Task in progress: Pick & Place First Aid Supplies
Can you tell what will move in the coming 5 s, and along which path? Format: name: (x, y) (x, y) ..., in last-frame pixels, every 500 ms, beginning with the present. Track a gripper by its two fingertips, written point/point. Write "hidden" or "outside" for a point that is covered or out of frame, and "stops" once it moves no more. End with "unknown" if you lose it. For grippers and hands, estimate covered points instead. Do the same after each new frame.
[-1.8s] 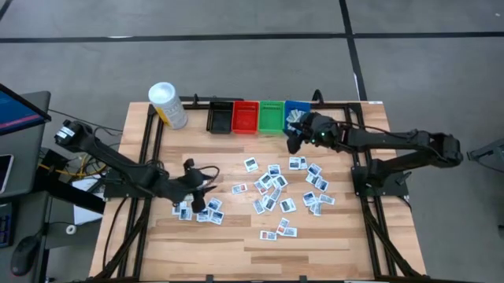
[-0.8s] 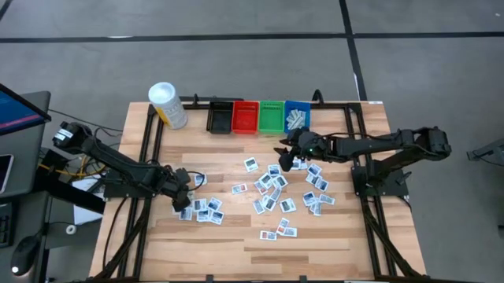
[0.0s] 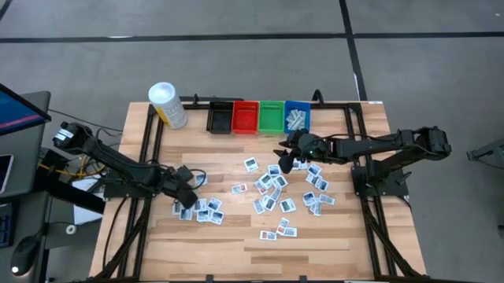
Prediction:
white wrapped bandage: hidden (217, 179) (225, 162) (244, 159) (255, 160) (254, 156) (254, 154) (254, 154) (254, 155) stops
robot's left gripper: (193, 189)/(193, 189) (217, 179)/(217, 179) (228, 160)/(228, 160) (250, 157)/(250, 157) (256, 157)/(256, 157) (255, 151)/(255, 151) (255, 149)/(255, 149) (255, 150)/(255, 150) (255, 152)/(255, 152) stops
robot's right gripper: (274, 151)/(278, 145) (267, 156)/(270, 150) (262, 162)/(262, 156) (260, 164)/(260, 158) (261, 166)/(263, 157) (261, 156)/(263, 149) (260, 156)/(264, 147) (251, 159)/(256, 149) (249, 155)/(252, 148) (250, 154)/(253, 150) (260, 147)/(261, 146)

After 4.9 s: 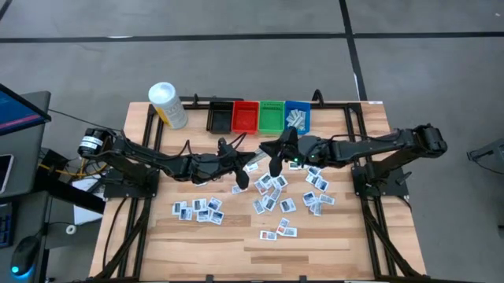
white wrapped bandage: (257, 156) (257, 157) (257, 157) (257, 158) (258, 157) (264, 152) (269, 147) (277, 137) (286, 127) (295, 117) (298, 119)
robot's left gripper: (255, 154)/(255, 154) (255, 154)/(255, 154) (255, 154)/(255, 154) (255, 153)/(255, 154) (255, 153)/(255, 154) (249, 151)/(252, 156) (226, 146)/(229, 151) (214, 133)/(218, 137) (204, 116)/(209, 118) (200, 110)/(204, 112) (205, 124)/(208, 126)
robot's right gripper: (259, 147)/(261, 145) (260, 150)/(260, 149) (259, 152)/(261, 148) (259, 156)/(262, 151) (259, 157)/(259, 157) (260, 156)/(260, 156) (270, 145)/(270, 145) (287, 127)/(287, 127) (301, 112)/(301, 112) (295, 119)/(298, 117) (302, 104)/(305, 101)

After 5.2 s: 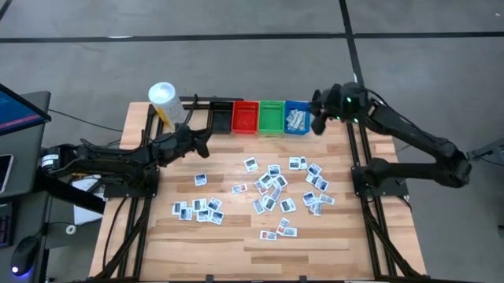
robot's left gripper: (211, 130)/(214, 132) (221, 162)/(221, 165) (210, 194)/(210, 196) (222, 180)/(222, 181) (222, 147)/(222, 148) (215, 131)/(216, 132) (208, 117)/(209, 119) (211, 122)/(212, 124) (216, 129)/(218, 132) stops
robot's right gripper: (304, 109)/(307, 104) (298, 159)/(299, 154) (285, 192)/(286, 188) (291, 191)/(292, 187) (286, 155)/(287, 151) (287, 153)/(288, 150) (291, 160)/(292, 156) (291, 160)/(293, 155) (287, 166)/(290, 157) stops

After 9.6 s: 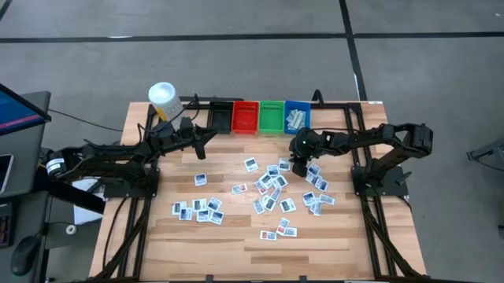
blue and white wipe packet: (284, 164) (284, 164) (283, 164) (282, 164) (281, 162) (269, 156) (271, 134) (274, 112) (269, 111) stops
robot's right gripper: (289, 161)/(290, 156) (289, 160)/(290, 156) (288, 161)/(289, 157) (286, 164)/(287, 160) (284, 160)/(284, 160) (274, 152)/(274, 152) (265, 135)/(265, 135) (276, 106)/(276, 106) (274, 109)/(274, 109) (264, 102)/(264, 102) (273, 108)/(273, 108)

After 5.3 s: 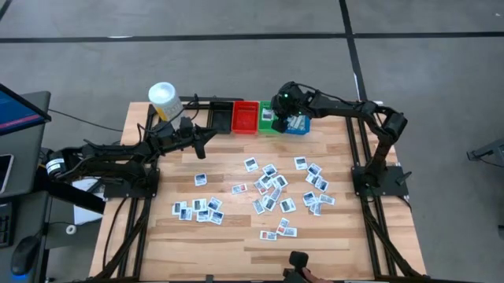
blue and white wipe packet: (301, 163) (301, 163) (301, 163) hidden hidden hidden hidden hidden hidden (265, 126) (267, 115)
robot's right gripper: (272, 111)/(272, 111) (272, 114)/(273, 113) (274, 118)/(276, 114) (287, 139)/(287, 136) (295, 172)/(295, 168) (298, 170)/(298, 167) (299, 173)/(299, 170) (296, 170)/(296, 170) (276, 156)/(276, 156) (261, 131)/(261, 131) (266, 121)/(266, 121)

